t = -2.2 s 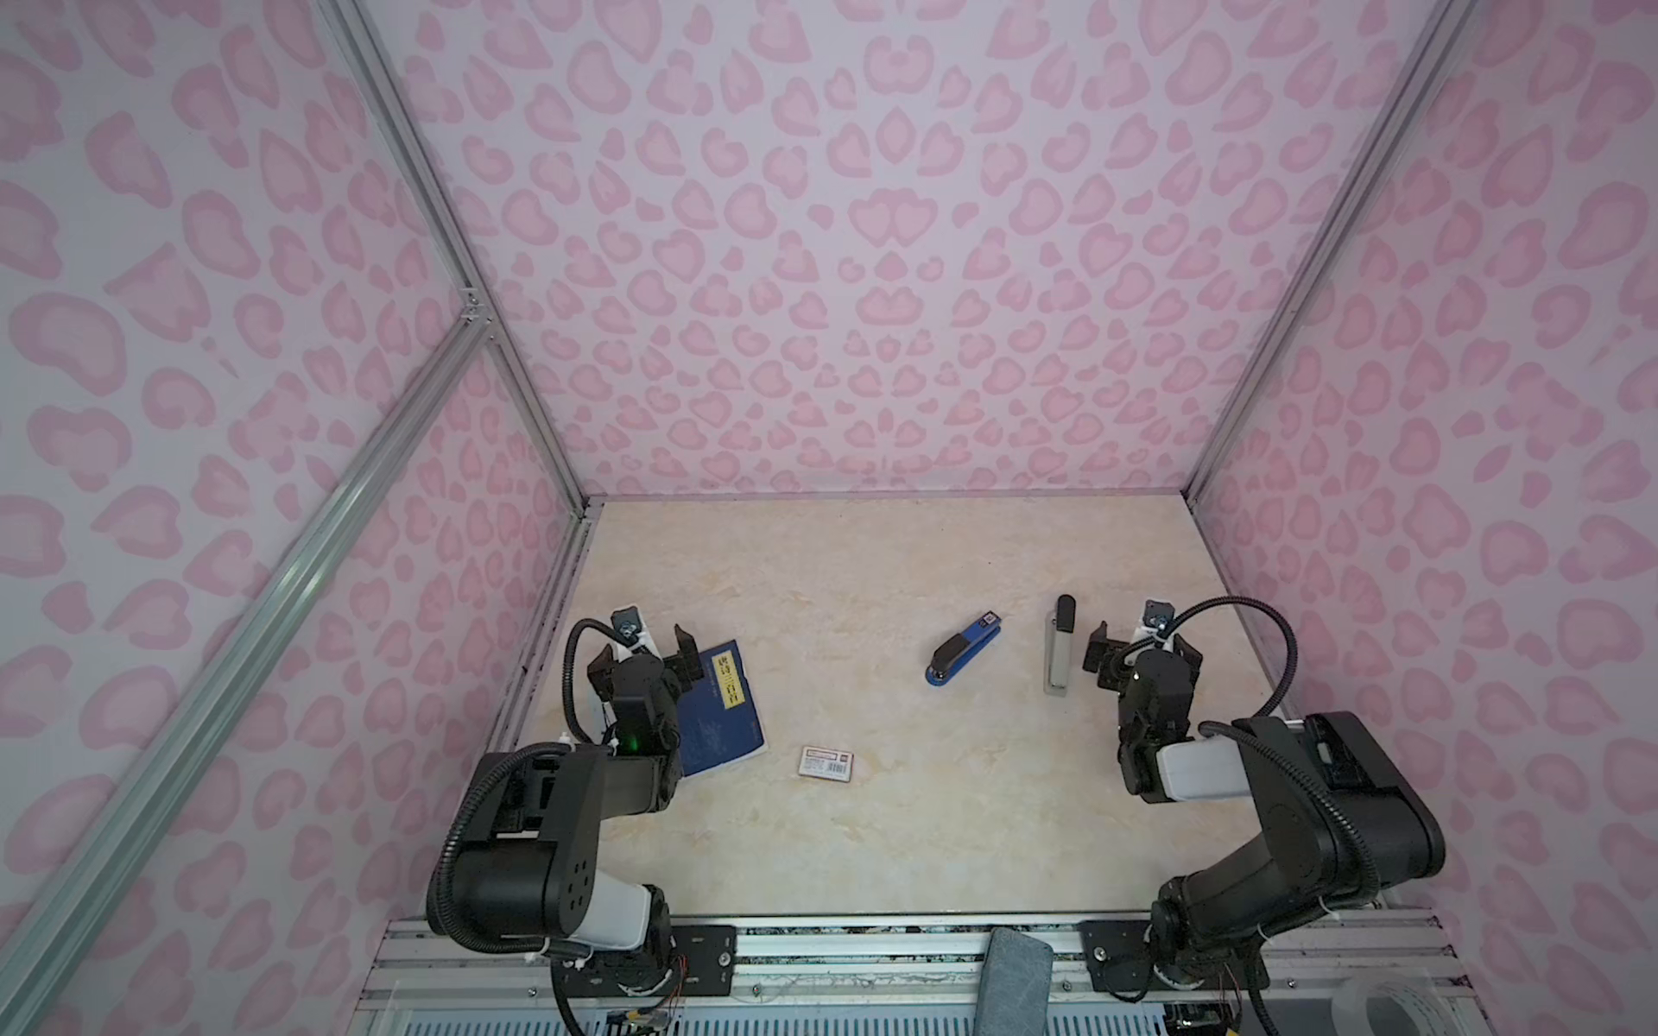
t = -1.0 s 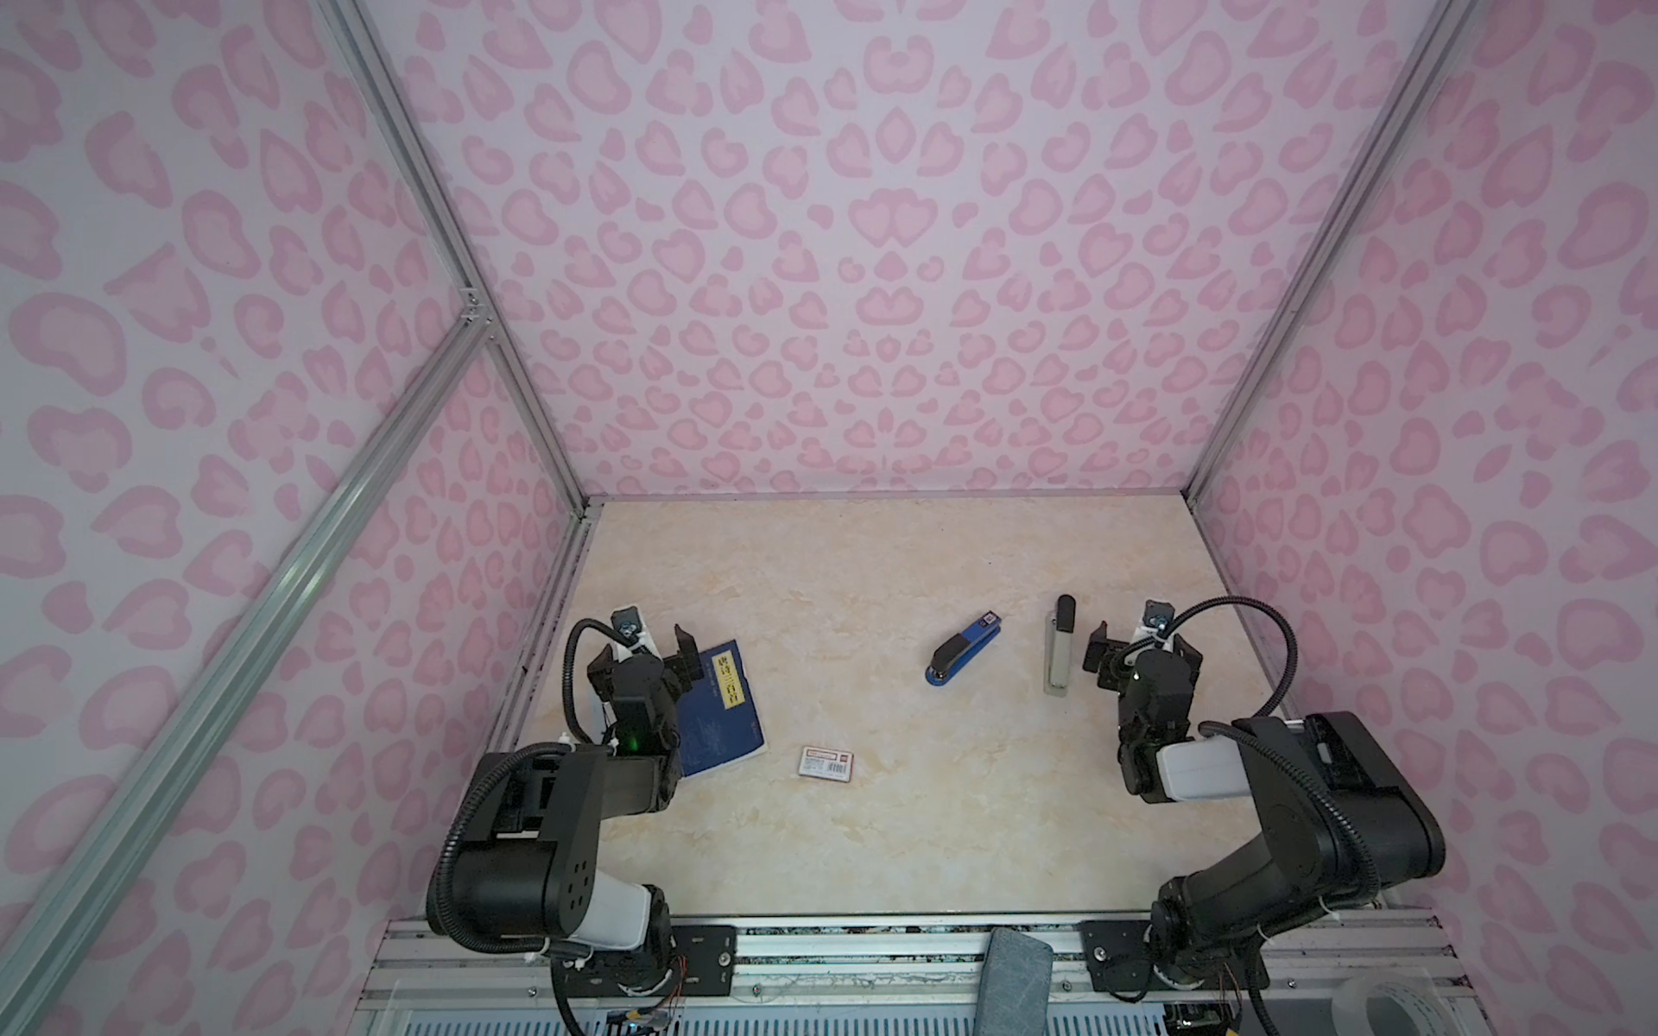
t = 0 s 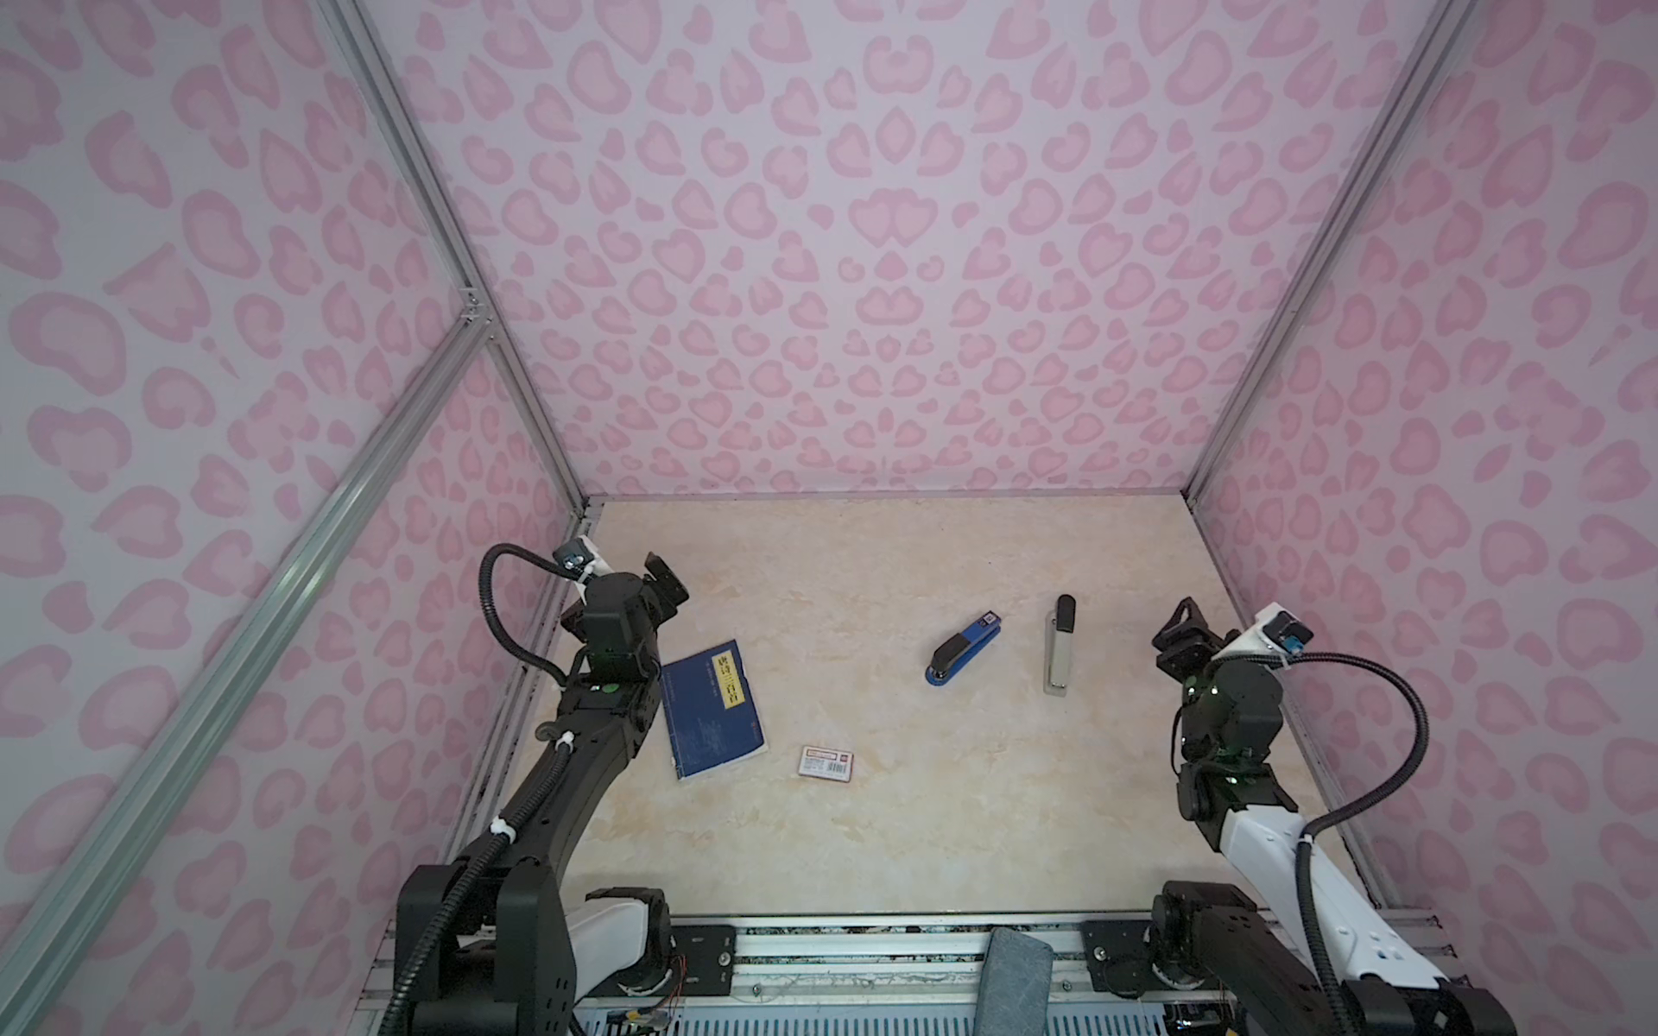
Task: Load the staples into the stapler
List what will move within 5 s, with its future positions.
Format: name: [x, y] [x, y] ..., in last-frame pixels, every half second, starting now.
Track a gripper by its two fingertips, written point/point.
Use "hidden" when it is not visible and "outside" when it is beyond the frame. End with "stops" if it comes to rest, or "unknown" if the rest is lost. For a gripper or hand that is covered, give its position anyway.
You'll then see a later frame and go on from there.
blue stapler: [964, 647] [964, 647] [964, 647] [964, 647] [930, 666] [889, 688] stops
robot's left gripper: [598, 592]/[656, 558] [787, 625]/[831, 616] [906, 629]/[952, 639] [940, 649]/[973, 662] [918, 666]/[934, 672] [873, 699]/[893, 702] [881, 705]/[893, 707] [886, 708]/[904, 710] [888, 710]/[906, 711] [882, 701]/[900, 701] [878, 680]/[896, 679]
robot's right gripper: [1184, 601]/[1225, 630] [1095, 642]/[1127, 661] [1042, 693]/[1076, 705] [1039, 709]/[1071, 721] [1009, 721]/[1038, 729] [950, 722]/[972, 726] [939, 724]/[959, 728] [915, 719]/[929, 724] [900, 722]/[906, 726] stops

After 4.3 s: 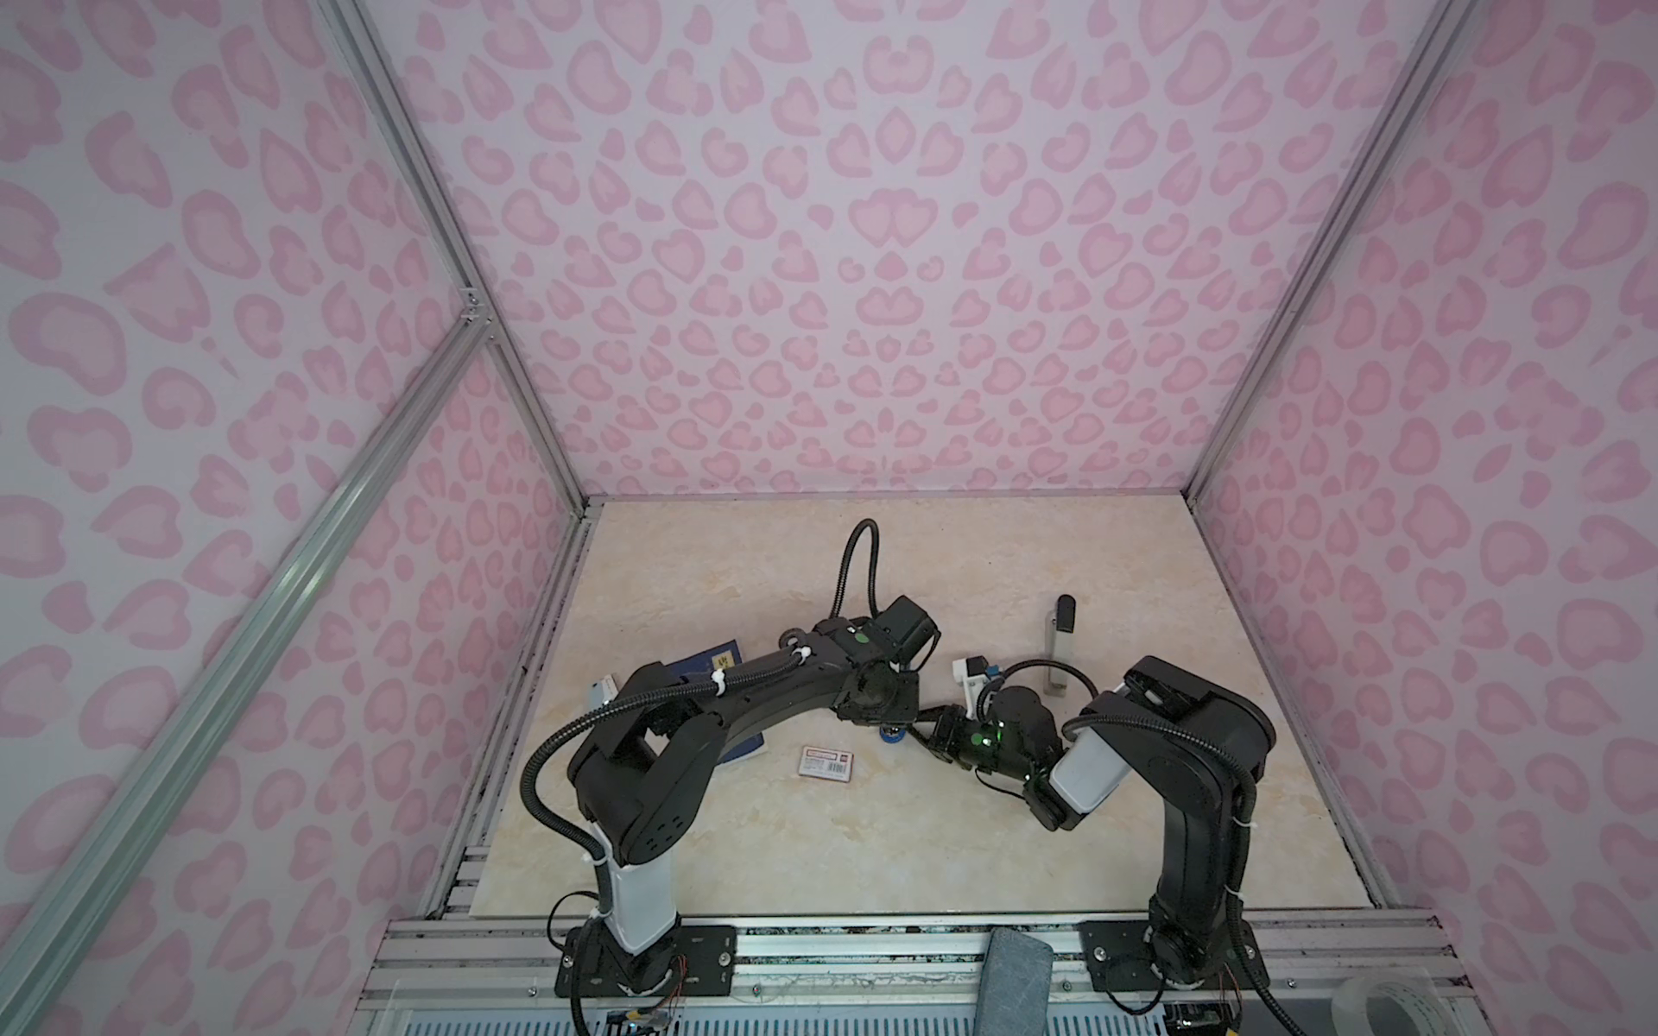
blue stapler: [896, 699] [897, 692] [899, 684] [895, 673] [879, 671] [873, 671] [873, 671] [873, 671] [869, 645] [859, 627] [843, 614]
robot's left gripper: [883, 711]/[901, 711] [881, 695]/[899, 695] [875, 644]/[893, 643] [880, 593]/[897, 592] [873, 581]/[890, 580] [859, 583]/[888, 582] [848, 624]/[883, 625] [854, 711]/[892, 714] [871, 711]/[877, 712] [843, 646]/[852, 647] [819, 638]/[850, 639]
robot's right gripper: [902, 723]/[902, 723] [904, 720]/[905, 720] [908, 723]/[909, 723] [909, 726]/[910, 727] [904, 741]/[904, 741] [901, 744]/[902, 744] [917, 746]/[928, 749] [964, 734]/[978, 736] [973, 745]/[987, 747] [986, 737]/[1001, 740] [1053, 678]/[1084, 689]

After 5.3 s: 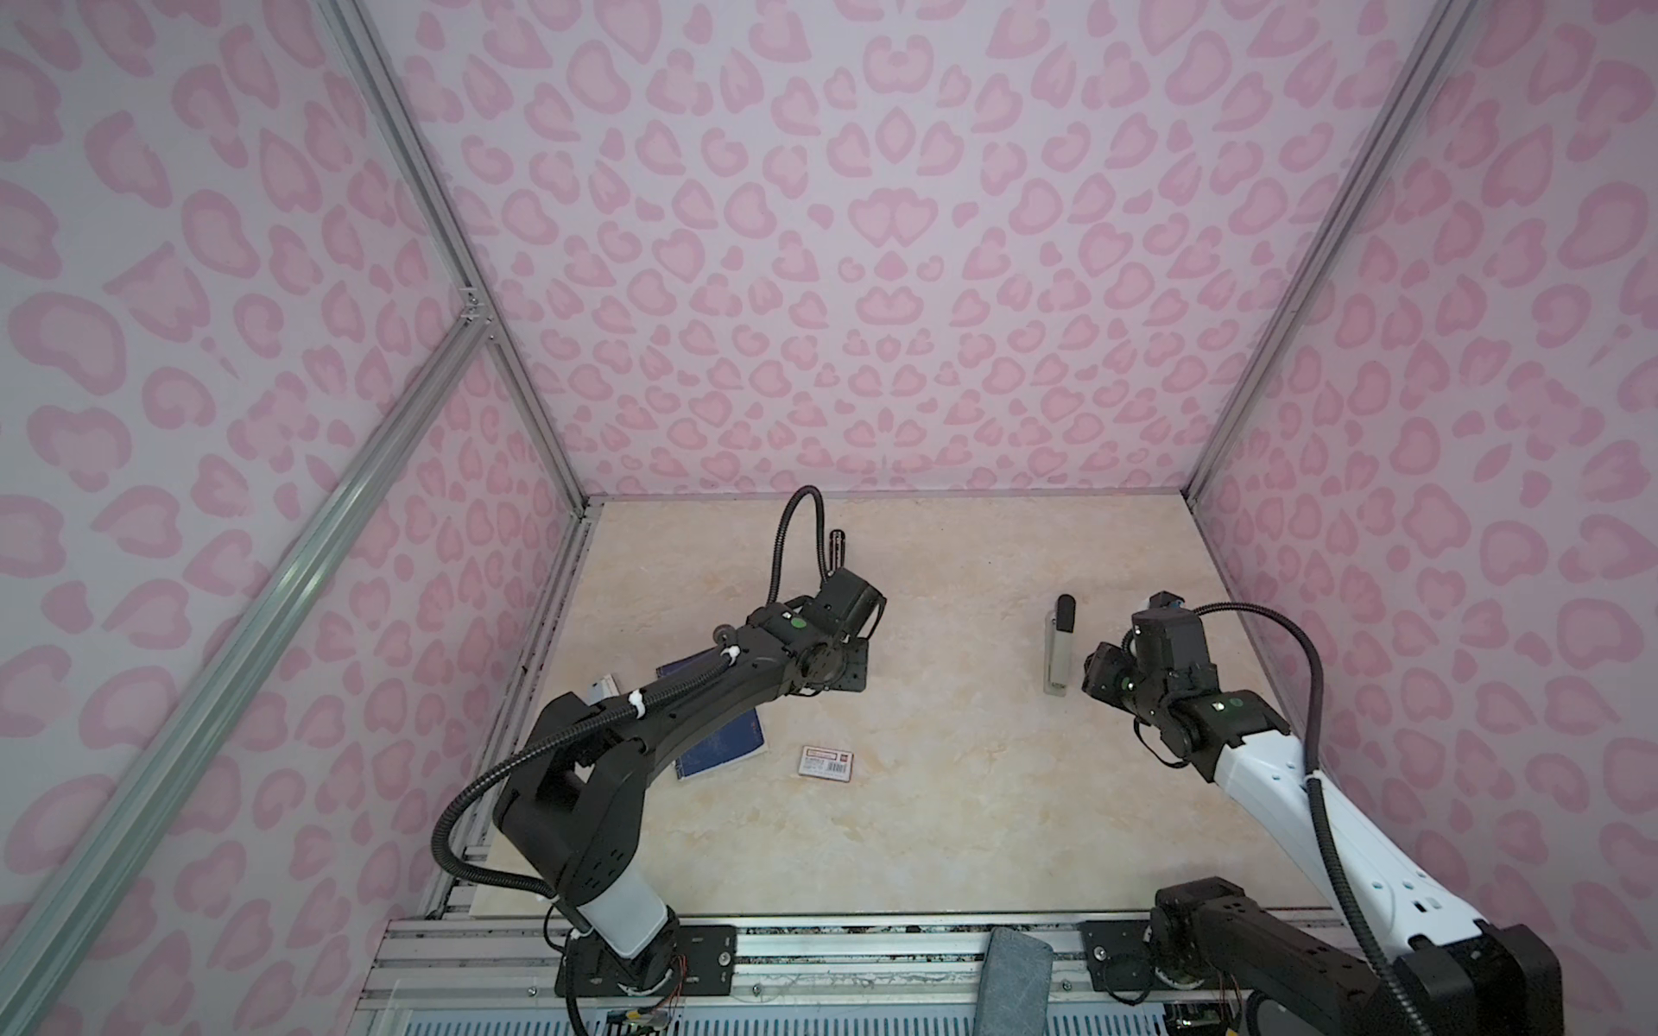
beige and black stapler: [1060, 645] [1060, 645] [1060, 643] [1055, 644] [996, 679] [956, 725] [940, 728] stops
robot's left gripper: [821, 666]/[854, 668] [812, 708]/[846, 708] [815, 717]/[848, 715] [818, 717]/[851, 715] [820, 711]/[851, 709] [825, 710]/[853, 706] [856, 703]/[878, 698] [877, 697]/[894, 693] [878, 699]/[891, 695] [894, 696]/[901, 694] [899, 689]/[902, 688]
robot's right gripper: [1087, 662]/[1121, 676] [1067, 616]/[1097, 624] [1055, 611]/[1082, 616] [1052, 618]/[1067, 620] [978, 646]/[993, 642] [938, 696]/[950, 687] [930, 710]/[941, 700] [917, 715]/[928, 704] [917, 716]/[928, 704] [918, 715]/[929, 704] [937, 715]/[949, 704]

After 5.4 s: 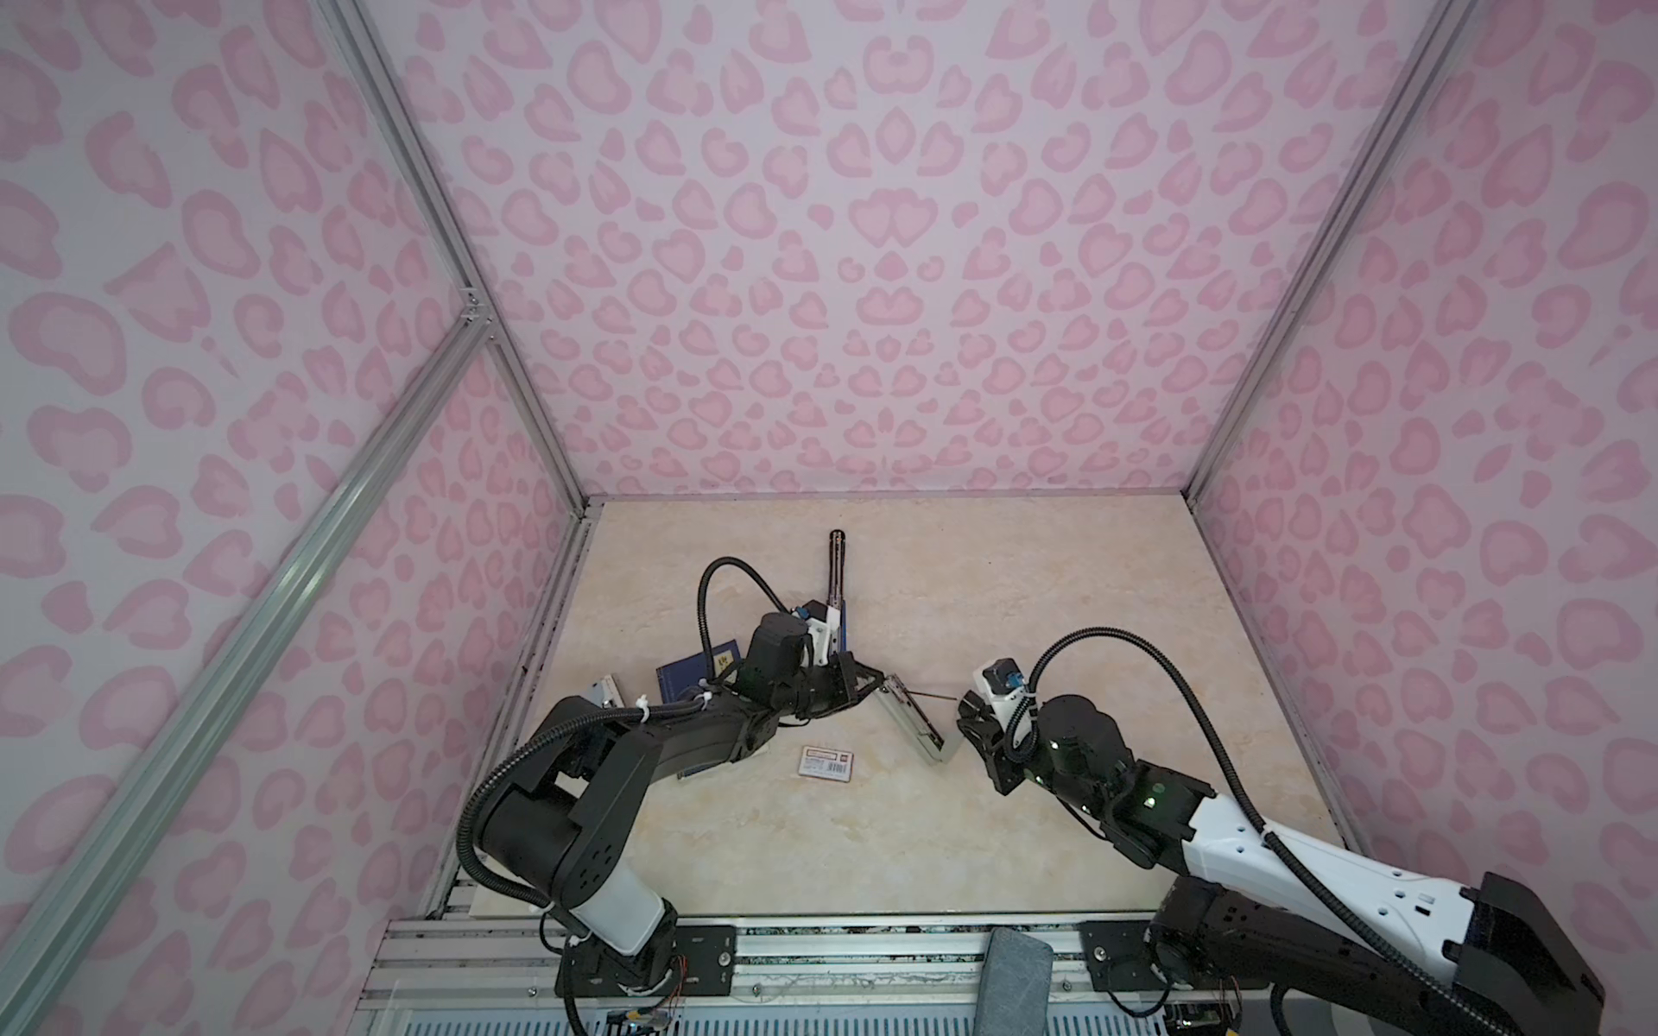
beige and black stapler: [930, 723] [923, 717] [907, 708] [899, 702] [899, 702] [903, 706] [918, 723] [937, 745] [957, 762] [963, 763] [983, 739]
robot's left gripper: [877, 679]/[879, 678] [847, 667]/[849, 666] [841, 674]/[844, 672] [828, 662]/[831, 660] [831, 662]/[834, 660] [831, 661]/[834, 659] [832, 660]/[835, 658] [870, 677]/[873, 675] [895, 679]/[902, 676] [872, 691]/[893, 682] [852, 675]/[874, 666]
robot's right gripper: [963, 721]/[976, 712] [976, 747]/[989, 739] [982, 767]/[994, 761] [1014, 765]/[1033, 762] [984, 697]/[1011, 691] [957, 700]/[975, 695] [978, 742]/[995, 739] [954, 764]/[969, 759] [951, 795]/[965, 789] [937, 799]/[954, 792] [982, 776]/[1007, 773]

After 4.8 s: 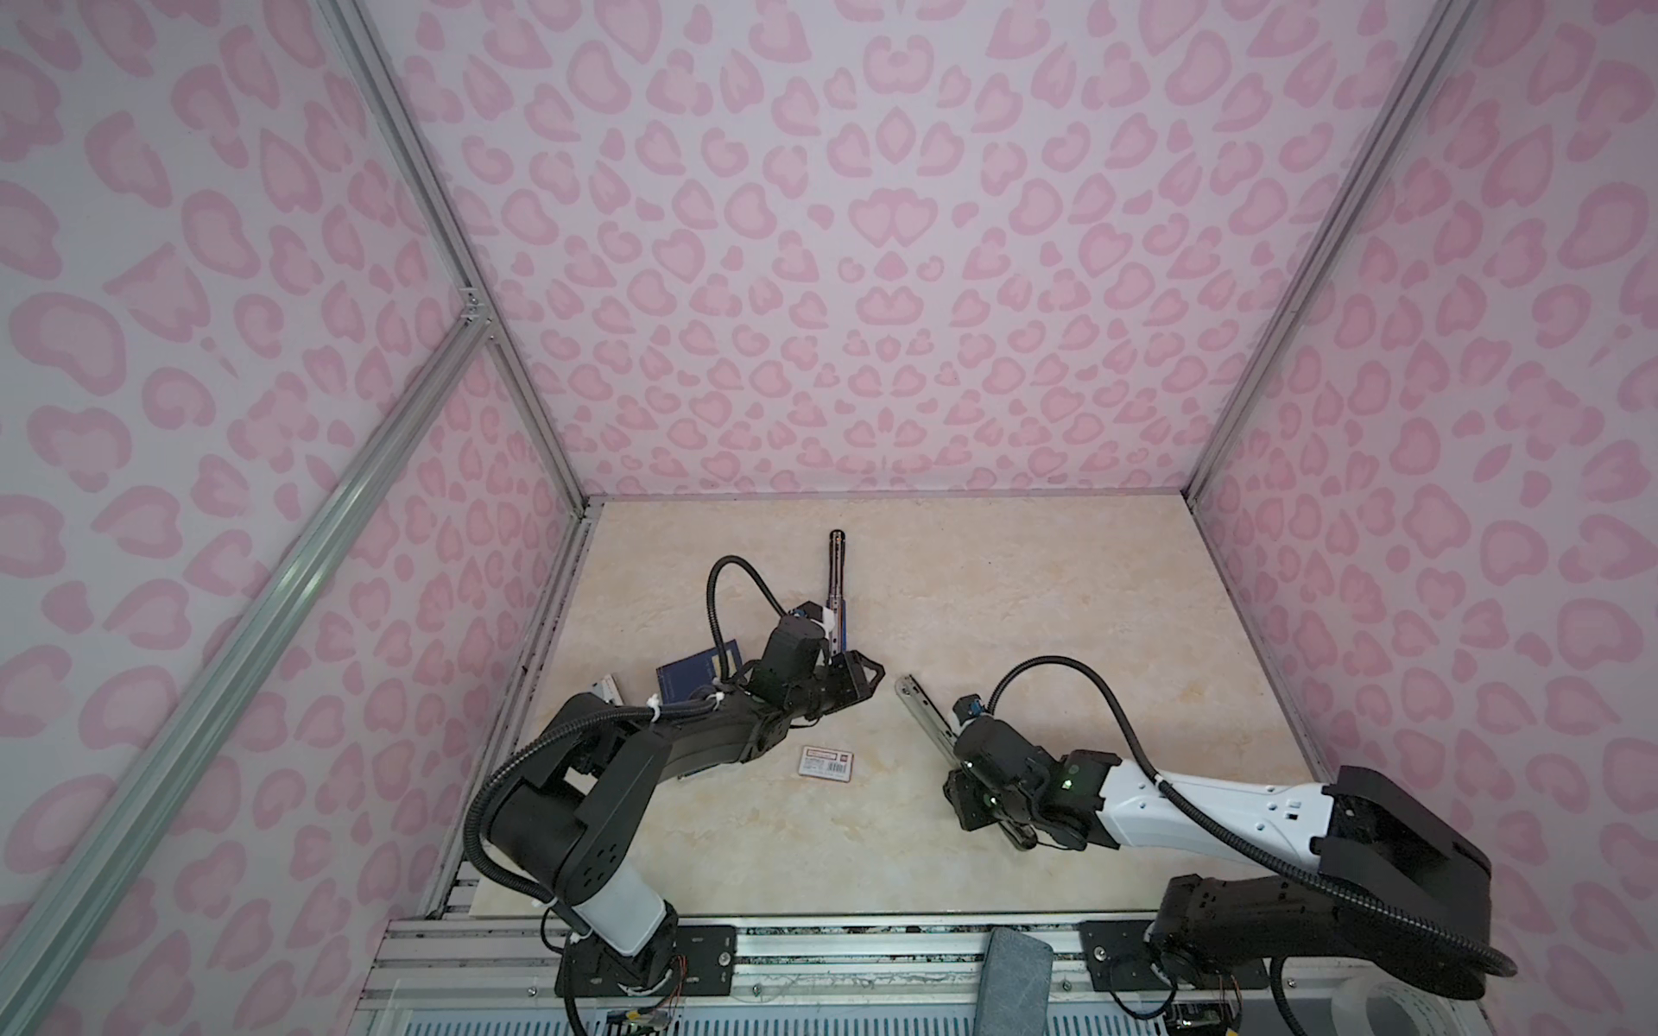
beige and black stapler: [966, 761] [997, 718] [997, 705] [997, 699] [997, 699] [991, 691] [962, 657] [943, 630] [944, 622] stops
robot's left gripper: [862, 680]/[883, 671] [838, 685]/[862, 676] [823, 693]/[855, 681] [817, 699]/[850, 687] [810, 707]/[843, 695] [809, 709]/[842, 697] [804, 708]/[836, 696] [785, 711]/[819, 698] [782, 713]/[815, 700] [781, 719]/[818, 704] [778, 747]/[819, 736]
robot's right gripper: [948, 790]/[969, 784] [1020, 742]/[1048, 744] [1017, 688]/[1052, 699] [1017, 666]/[1053, 703] [989, 674]/[1017, 714] [980, 675]/[1001, 707] [959, 656]/[970, 666] [922, 617]/[936, 619] [928, 607]/[942, 606] [937, 598]/[961, 596] [951, 659]/[976, 656]

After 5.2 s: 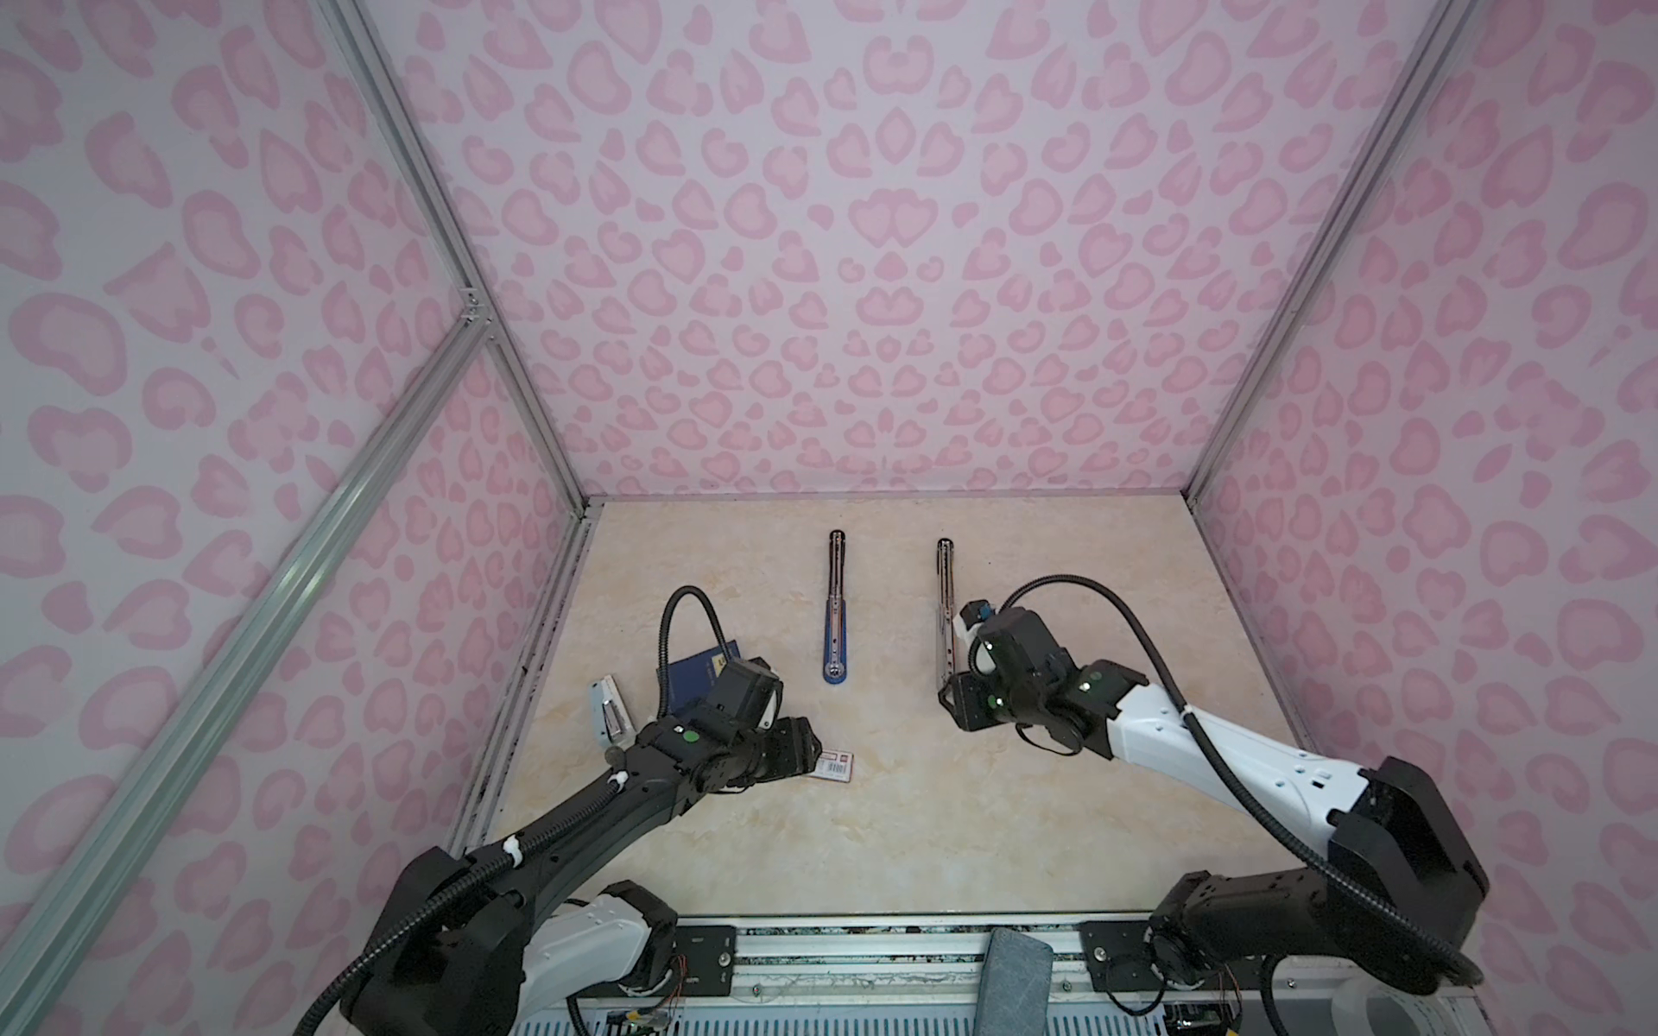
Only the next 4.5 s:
small white staple box: [826, 764] [832, 764] [852, 764] [868, 765] [873, 767] stops
robot's left gripper: [780, 759]/[820, 749] [792, 767]/[827, 761] [828, 772]/[849, 770] [844, 771]/[852, 770] [846, 765]/[861, 764] stops
robot's right gripper: [941, 697]/[964, 692] [919, 758]/[935, 754] [905, 764]/[923, 759] [895, 767]/[911, 763] [909, 765]/[926, 763] [912, 766]/[929, 763] [908, 769]/[924, 767] [910, 770]/[922, 768] [917, 769]/[934, 766] [906, 773]/[919, 770]

